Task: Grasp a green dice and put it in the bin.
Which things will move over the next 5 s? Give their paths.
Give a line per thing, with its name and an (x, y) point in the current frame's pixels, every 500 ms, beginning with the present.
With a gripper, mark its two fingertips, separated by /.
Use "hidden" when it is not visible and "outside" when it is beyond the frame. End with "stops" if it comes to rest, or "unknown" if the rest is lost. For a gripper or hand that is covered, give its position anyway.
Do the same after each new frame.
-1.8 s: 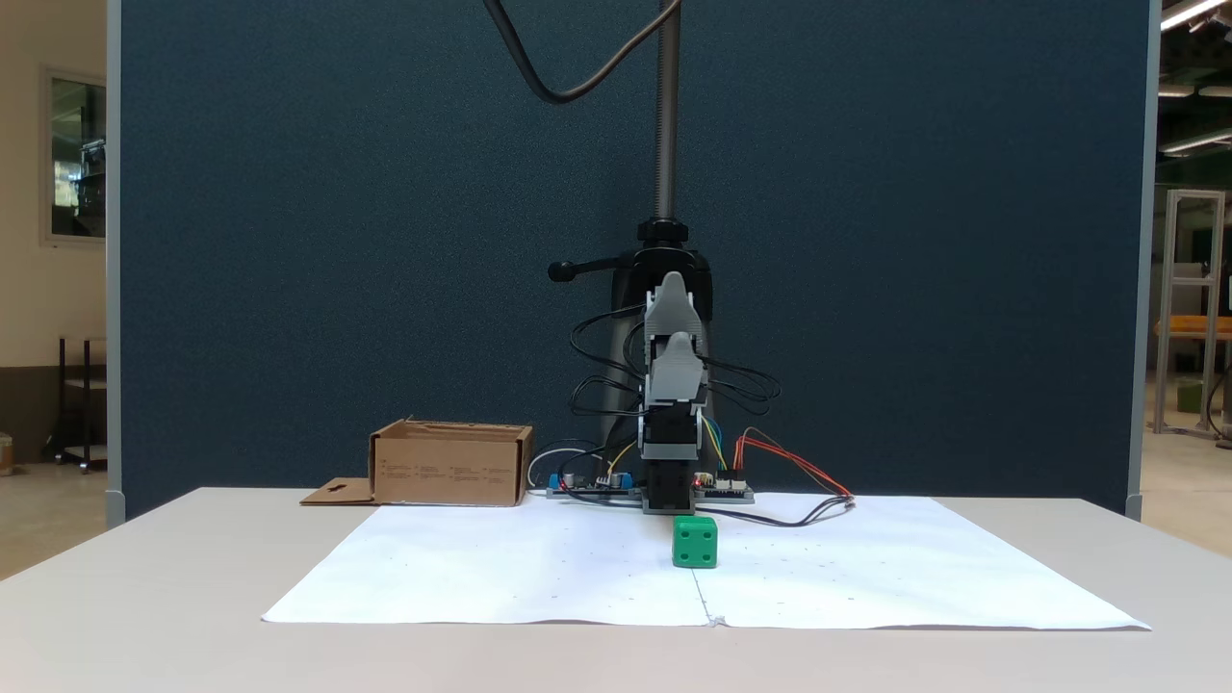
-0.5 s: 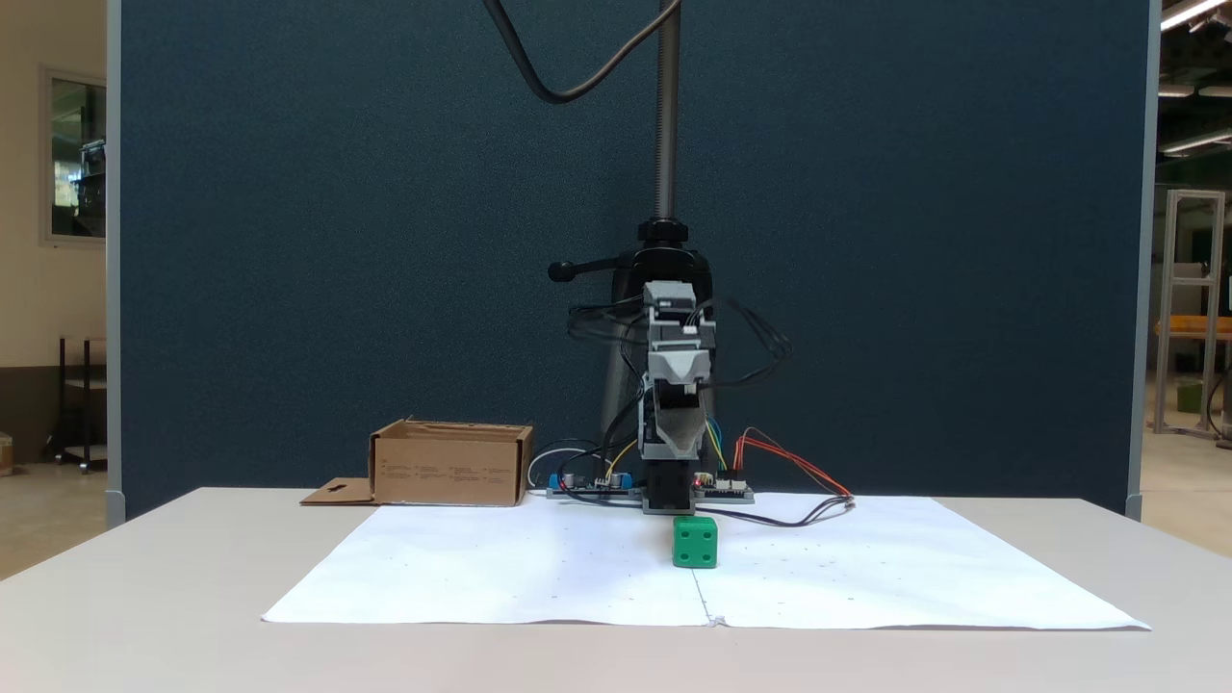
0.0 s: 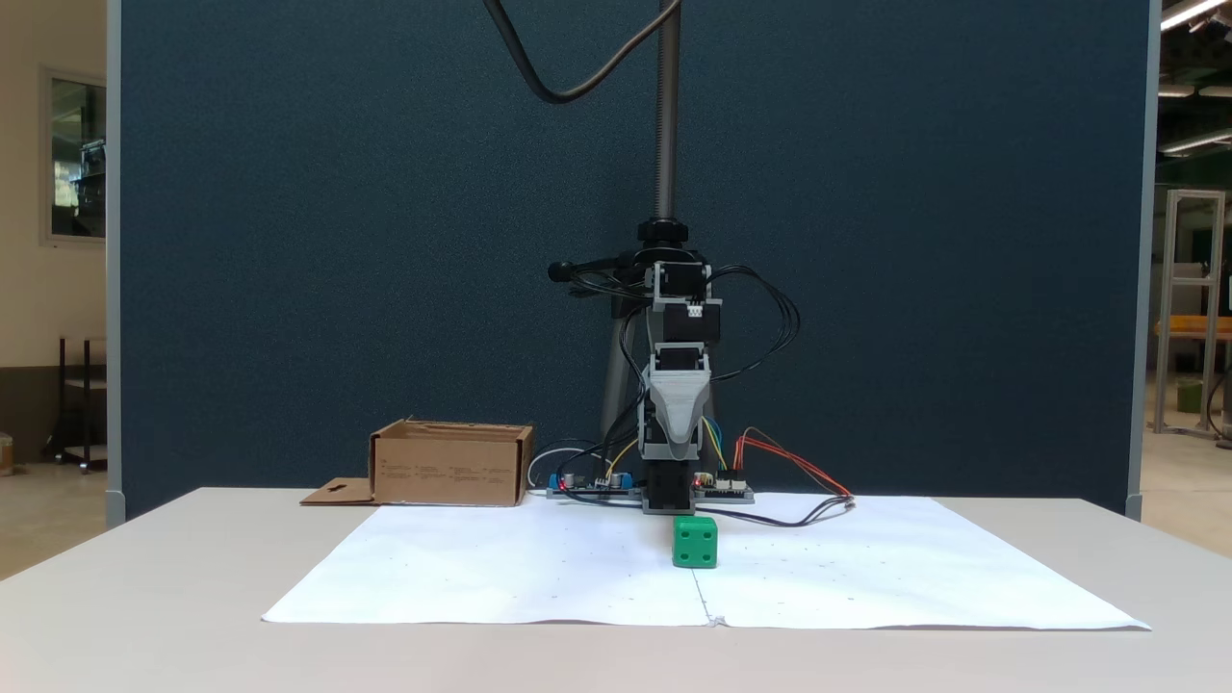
green dice: (695, 541) (695, 541) (695, 541) (695, 541) (695, 541) (695, 541) (695, 541) (695, 542) (695, 543) (696, 542) (663, 490)
gray robot gripper: (680, 439)/(680, 452) (689, 452)/(685, 458) (695, 458)/(689, 460) (699, 452)/(693, 456) (699, 466)/(693, 467) (699, 482)/(693, 479) (698, 506)/(690, 500) (693, 535)/(688, 524) (689, 561)/(686, 545) (688, 568)/(687, 552) (650, 509)/(660, 503)

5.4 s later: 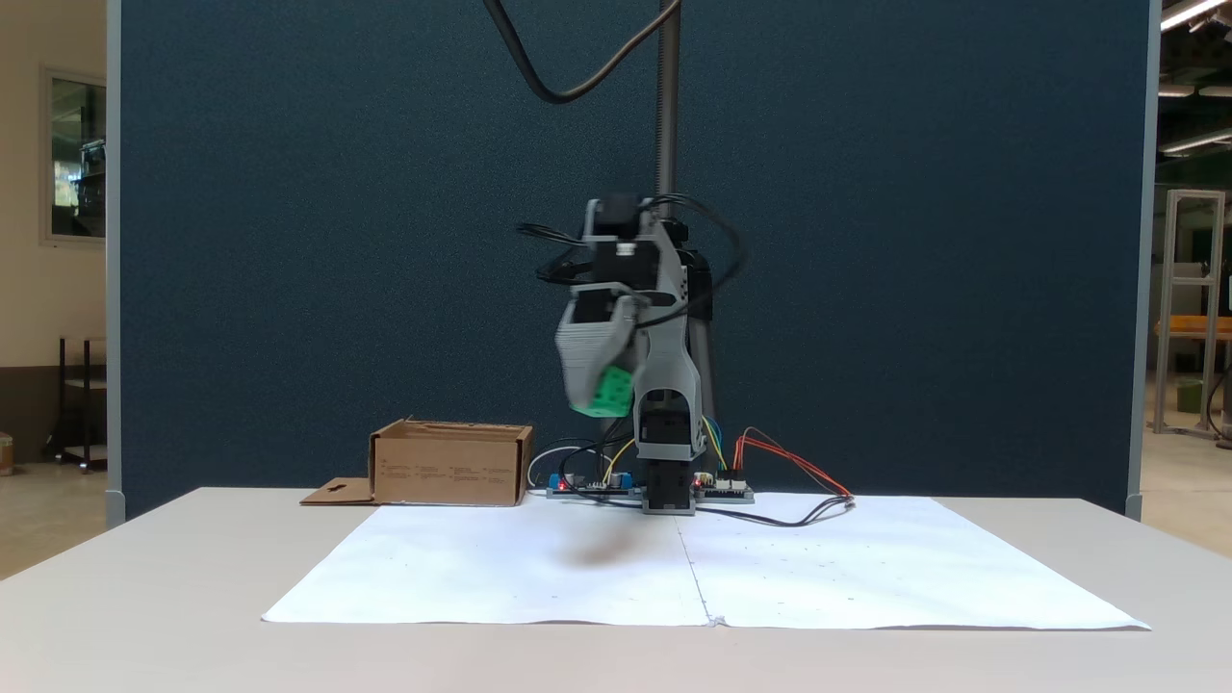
green dice: (603, 391) (470, 368) (458, 370) (456, 385) hidden hidden hidden hidden hidden hidden hidden
gray robot gripper: (579, 404)/(610, 412) (437, 375)/(485, 387) (433, 375)/(477, 385) (423, 392)/(477, 404) (407, 375)/(474, 397) (438, 365)/(495, 395) (526, 394)/(565, 424) (615, 422)/(634, 452) (669, 420)/(676, 465) (670, 399)/(676, 471) (671, 451)/(673, 524)

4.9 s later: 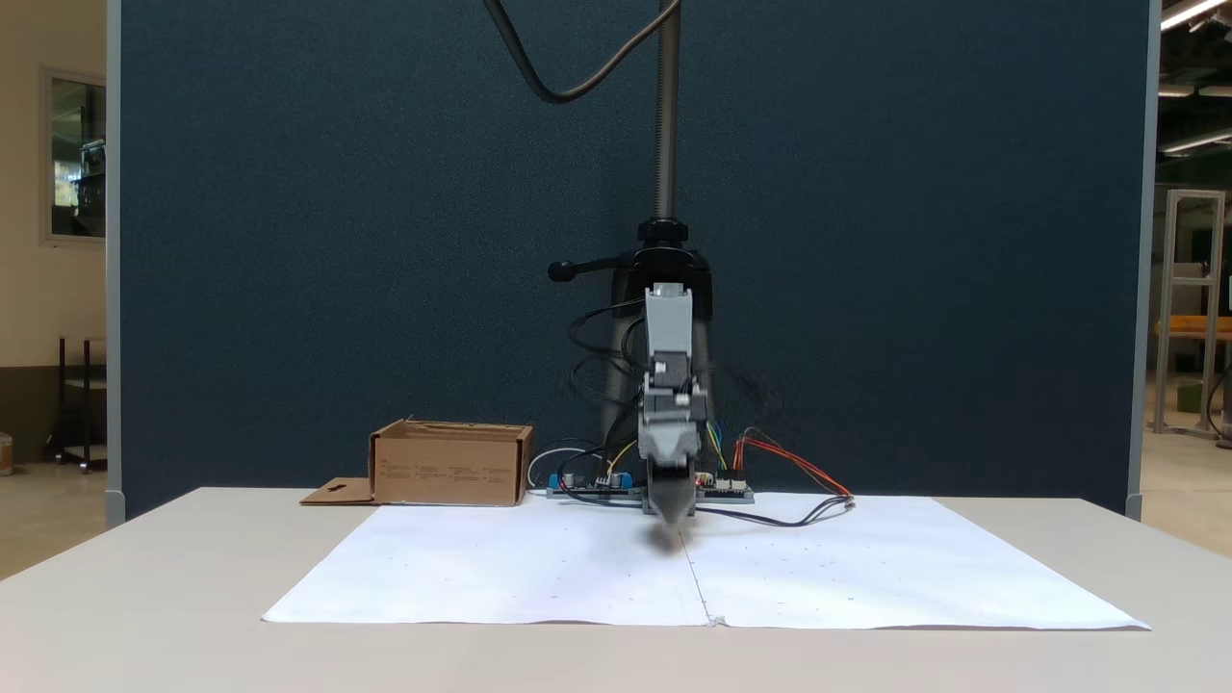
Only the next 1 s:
gray robot gripper: (670, 462)/(672, 529) (678, 408)/(676, 502) (678, 408)/(676, 502)

